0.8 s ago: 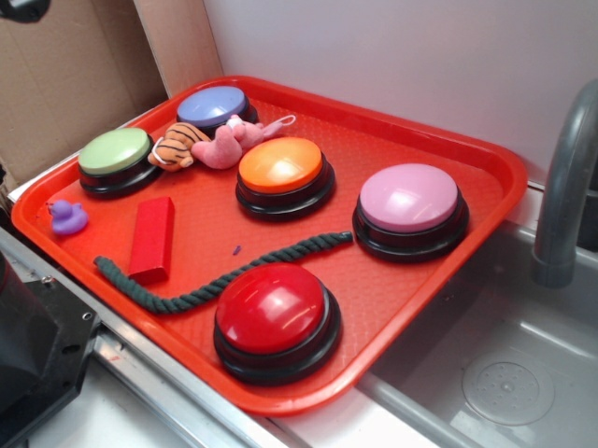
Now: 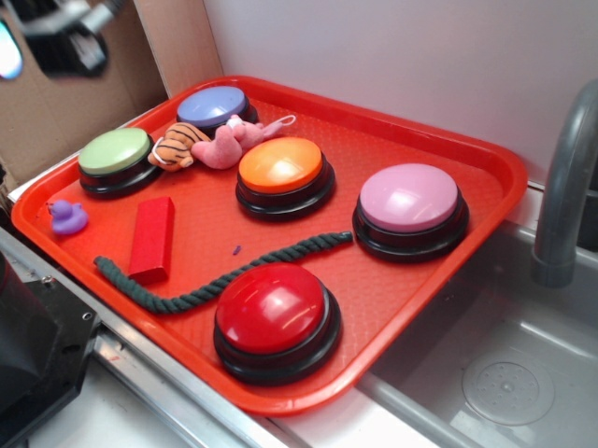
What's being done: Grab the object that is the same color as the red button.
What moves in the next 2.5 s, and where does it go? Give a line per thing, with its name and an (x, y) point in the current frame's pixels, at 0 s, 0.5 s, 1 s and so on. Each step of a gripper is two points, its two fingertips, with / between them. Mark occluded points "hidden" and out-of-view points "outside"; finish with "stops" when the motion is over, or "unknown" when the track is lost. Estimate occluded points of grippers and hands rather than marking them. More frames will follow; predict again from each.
red rectangular block: (152, 240) (152, 240) (152, 240) (138, 219) (115, 185) (92, 151)
robot's right gripper: (21, 90)/(90, 88) (78, 193)/(148, 180) (116, 240)/(182, 227) (134, 251)/(190, 239) (125, 239)/(171, 233) (105, 155)/(149, 156)

